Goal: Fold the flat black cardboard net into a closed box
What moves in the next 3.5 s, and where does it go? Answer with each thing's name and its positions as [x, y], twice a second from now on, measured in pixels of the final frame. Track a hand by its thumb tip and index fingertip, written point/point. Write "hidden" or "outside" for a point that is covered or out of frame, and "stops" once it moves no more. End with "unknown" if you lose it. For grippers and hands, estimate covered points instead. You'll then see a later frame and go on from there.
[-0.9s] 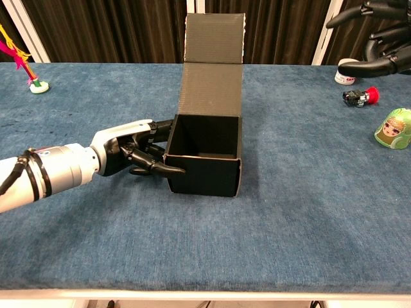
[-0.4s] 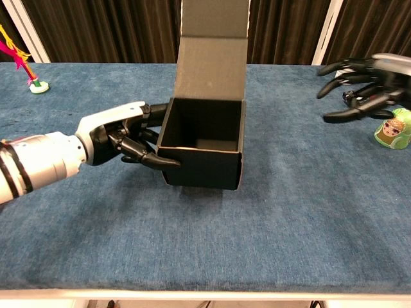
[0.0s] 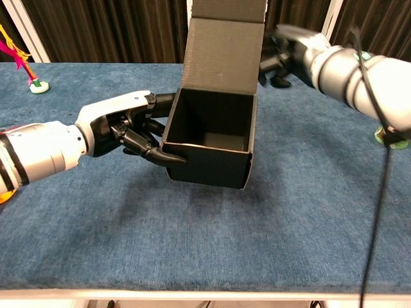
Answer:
black cardboard box with lid: [215, 113] [194, 135] [180, 139] [182, 140] [182, 143] [182, 144] [181, 140] [184, 135]
left robot hand: [186, 160]/[189, 99] [165, 154]/[168, 110] [155, 160]/[158, 108] [151, 168]/[155, 106] [116, 165]/[133, 102] [53, 136]/[73, 69] [43, 127]/[62, 53] outside
right robot hand: [252, 71]/[247, 53] [177, 112]/[181, 92] [174, 131]/[180, 101] [184, 137]/[186, 103] [189, 143]/[186, 108] [195, 150]/[181, 116] [204, 142]/[195, 118] [222, 106]/[213, 78]

